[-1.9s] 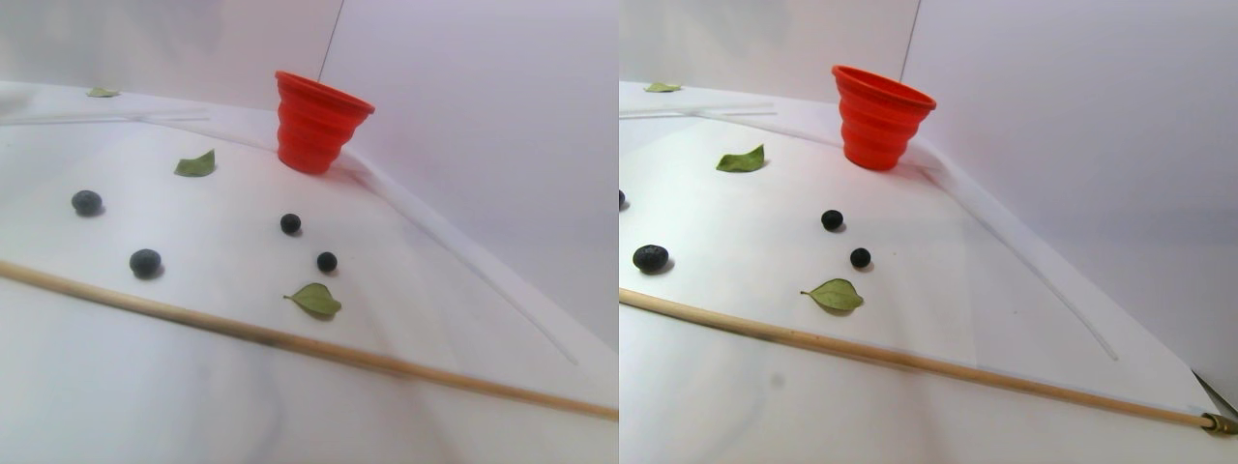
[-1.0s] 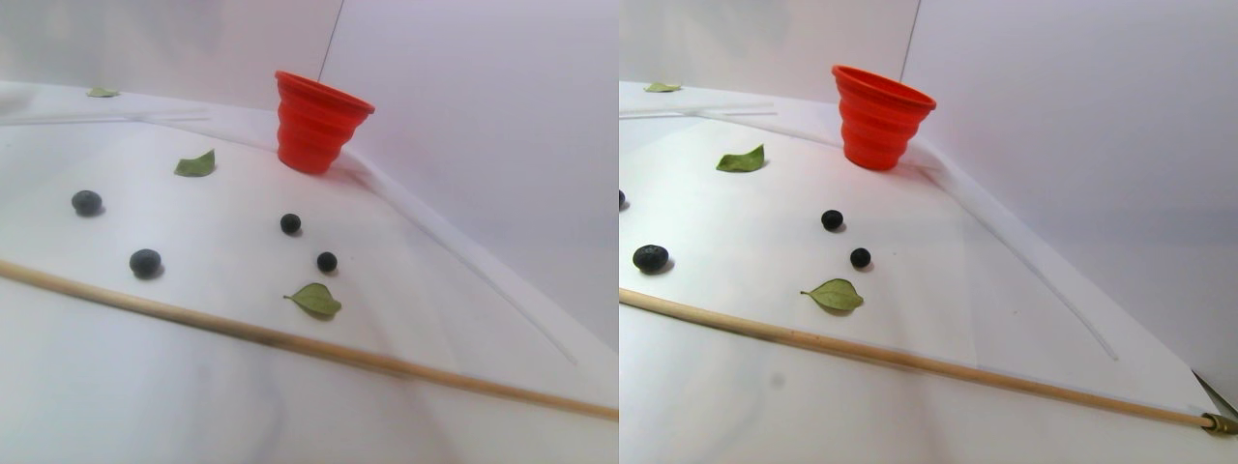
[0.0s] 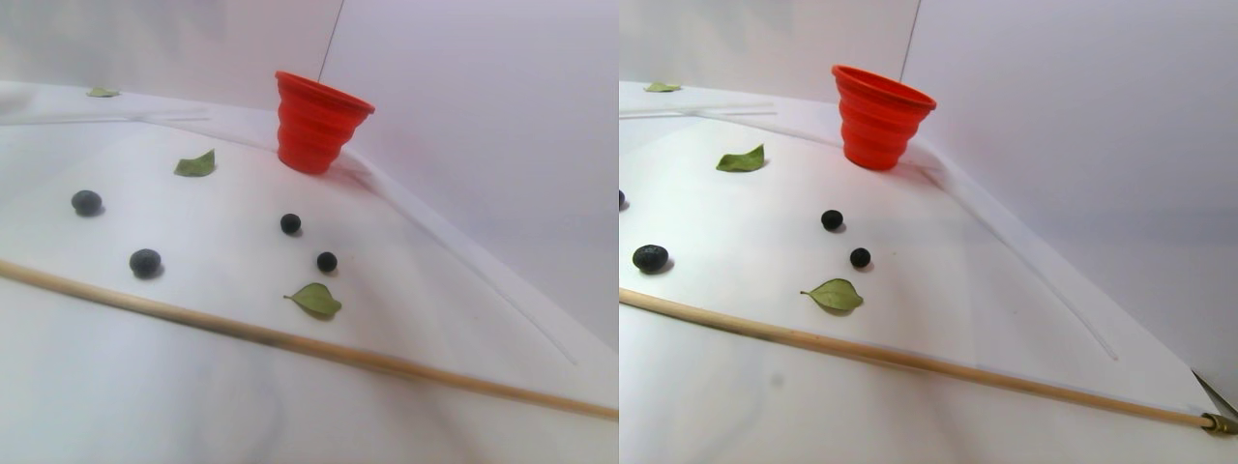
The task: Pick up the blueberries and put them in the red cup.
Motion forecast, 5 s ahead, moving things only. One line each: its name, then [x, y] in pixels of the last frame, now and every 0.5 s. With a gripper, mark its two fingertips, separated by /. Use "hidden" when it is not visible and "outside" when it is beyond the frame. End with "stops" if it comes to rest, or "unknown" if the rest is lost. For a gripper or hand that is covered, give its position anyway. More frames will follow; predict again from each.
black gripper with pink fingertips: outside outside outside outside [91, 19]/[149, 27] [74, 77]/[135, 84] [62, 126]/[127, 137] [66, 186]/[126, 197] [75, 186]/[128, 199] [64, 197]/[112, 209] [57, 196]/[106, 209]

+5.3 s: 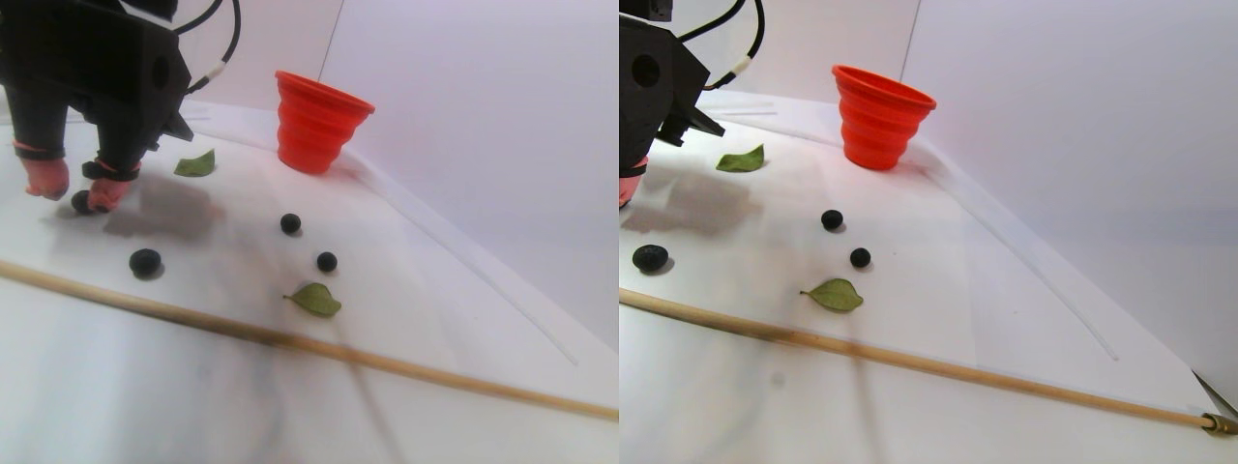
blueberry: [85, 203] [85, 203] [85, 201] [92, 197] [101, 191] [110, 186] [137, 166] [182, 135] [227, 121] [265, 101] [294, 73]
black gripper with pink fingertips: [52, 195]/[103, 209] [56, 197]/[101, 209] [61, 196]/[105, 207] [70, 191]/[113, 202] [81, 187]/[121, 197] [91, 182]/[130, 191] [118, 162]/[157, 172] [164, 133]/[199, 139] [208, 120]/[244, 123] [247, 102]/[282, 103] [278, 75]/[311, 75]

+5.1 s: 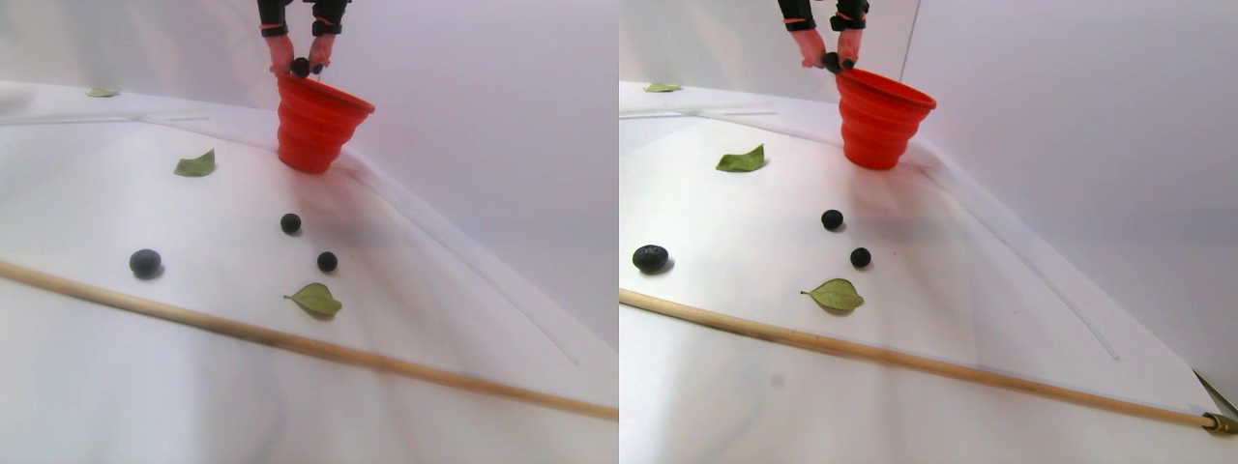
black gripper with pink fingertips: [284, 70]/[317, 70] [302, 68]/[331, 66] [306, 62]/[335, 60] [306, 62]/[335, 62] [306, 62]/[338, 61] [307, 62]/[341, 59] [308, 62]/[344, 58] [303, 90]/[342, 88] [301, 117]/[341, 117] [306, 140]/[346, 142] [311, 163]/[350, 166]

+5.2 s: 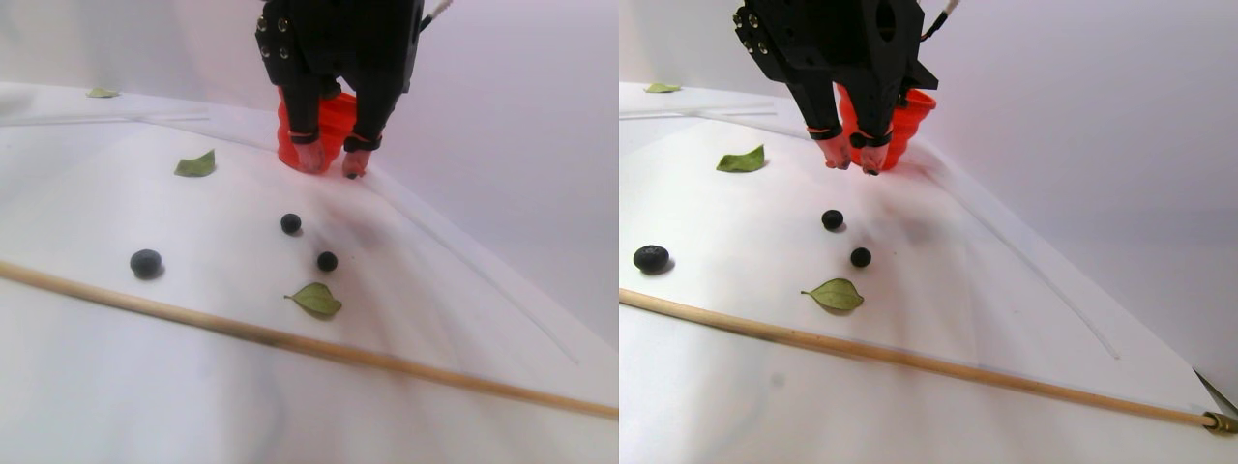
black gripper with pink fingertips: [313, 172]/[352, 176] [296, 185]/[333, 190] [291, 197]/[327, 207] [282, 198]/[319, 211] [279, 200]/[313, 212] [280, 206]/[313, 219] [276, 212]/[309, 224] stops

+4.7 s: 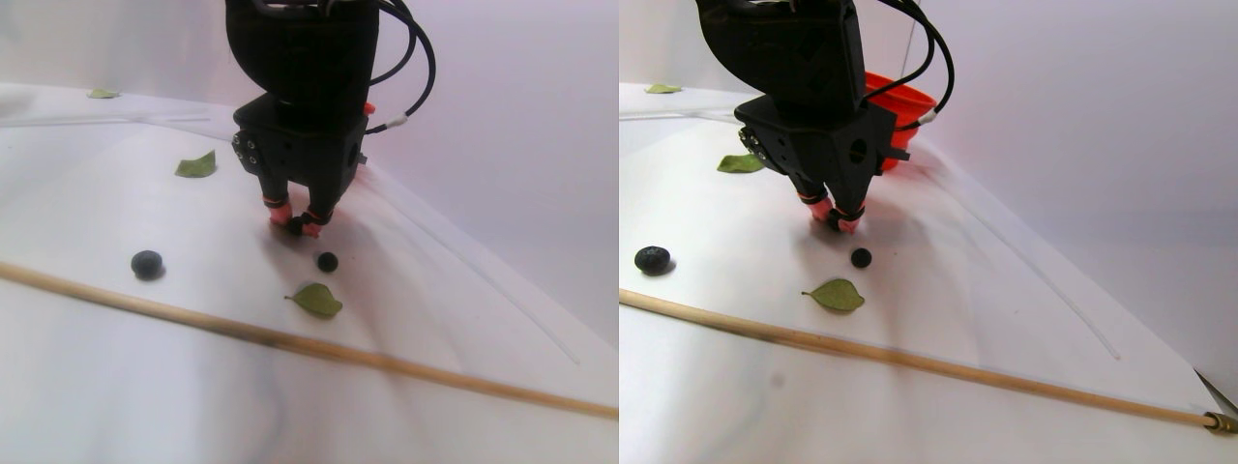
blueberry: [296, 226] [295, 217] [292, 201] [290, 183] [287, 148] [286, 116] [289, 92] [290, 75] hidden hidden hidden
black gripper with pink fingertips: [281, 222]/[311, 232] [280, 214]/[309, 225] [276, 199]/[307, 207] [273, 180]/[305, 187] [269, 147]/[303, 152] [268, 116]/[302, 119] [272, 92]/[304, 93] [279, 72]/[311, 72] [291, 64]/[324, 64] [303, 55]/[337, 55] [301, 52]/[337, 53]

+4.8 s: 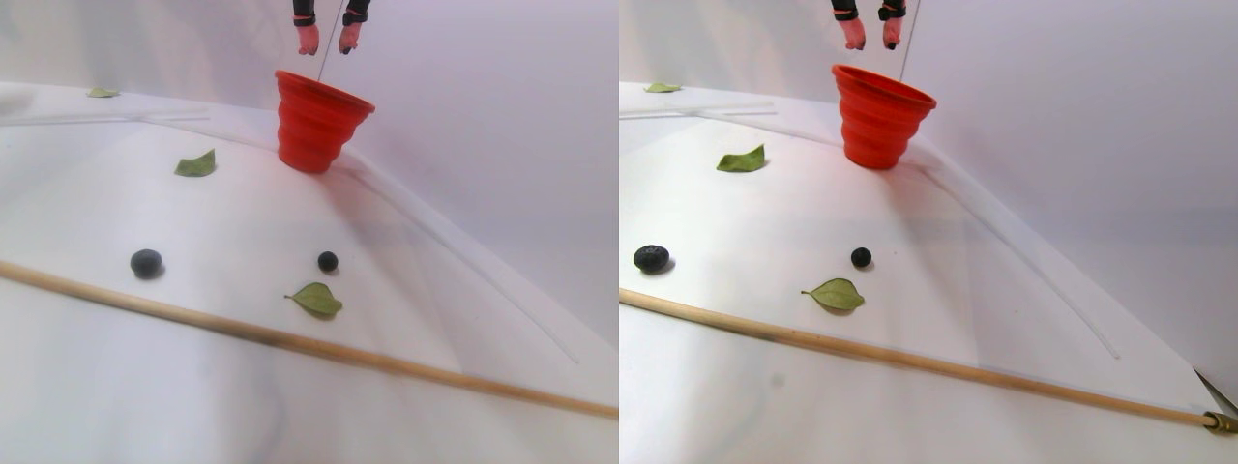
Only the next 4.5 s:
black gripper with pink fingertips: [309, 50]/[344, 50] [289, 55]/[326, 57] [268, 60]/[307, 63] [249, 72]/[291, 76] [229, 96]/[275, 103] [207, 130]/[256, 139] [184, 170]/[234, 180] [166, 200]/[216, 212] [155, 216]/[204, 231] [140, 226]/[188, 241]

